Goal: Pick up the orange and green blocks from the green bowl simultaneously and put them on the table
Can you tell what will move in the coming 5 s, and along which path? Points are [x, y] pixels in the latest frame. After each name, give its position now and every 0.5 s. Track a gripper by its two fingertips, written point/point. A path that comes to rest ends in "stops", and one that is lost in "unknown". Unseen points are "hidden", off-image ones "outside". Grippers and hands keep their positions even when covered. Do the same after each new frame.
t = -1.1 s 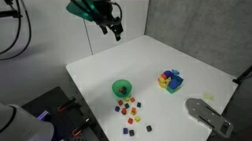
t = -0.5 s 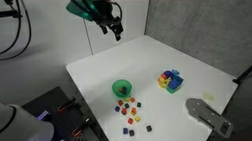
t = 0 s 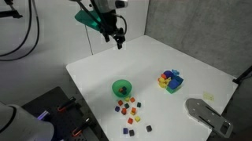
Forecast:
orange block: [121, 90] [121, 90] [121, 90] [121, 90] [121, 90] [121, 90] [122, 90] [122, 89] [124, 84] [128, 90] [132, 97]
dark green block: [124, 92] [124, 92] [124, 92] [124, 92] [124, 92] [124, 92] [124, 92] [124, 91] [126, 87] [131, 94] [136, 102]
gripper: [120, 49]/[108, 42] [122, 62]/[112, 55] [125, 74]/[115, 68] [126, 85]/[116, 79] [127, 89]/[118, 84] [127, 92]/[119, 87] [126, 94]/[119, 89] [126, 93]/[121, 90] [127, 88]/[122, 85] [131, 90]/[126, 87] [138, 104]/[132, 99]

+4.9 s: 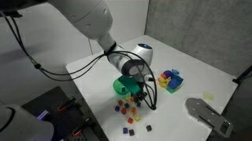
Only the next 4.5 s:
orange block: [132, 96] [131, 110] [128, 118] [128, 118] [130, 117] [132, 116] stops
dark green block: [136, 100] [134, 114] [130, 123] stops
gripper: [138, 103]/[132, 97] [136, 116]/[131, 110] [131, 126]/[127, 119] [132, 126]/[127, 119] [132, 123]/[127, 117] [135, 119]/[126, 109] [133, 106]/[123, 97] [125, 86]/[115, 77] [116, 61]/[106, 53] [110, 50]/[99, 43]

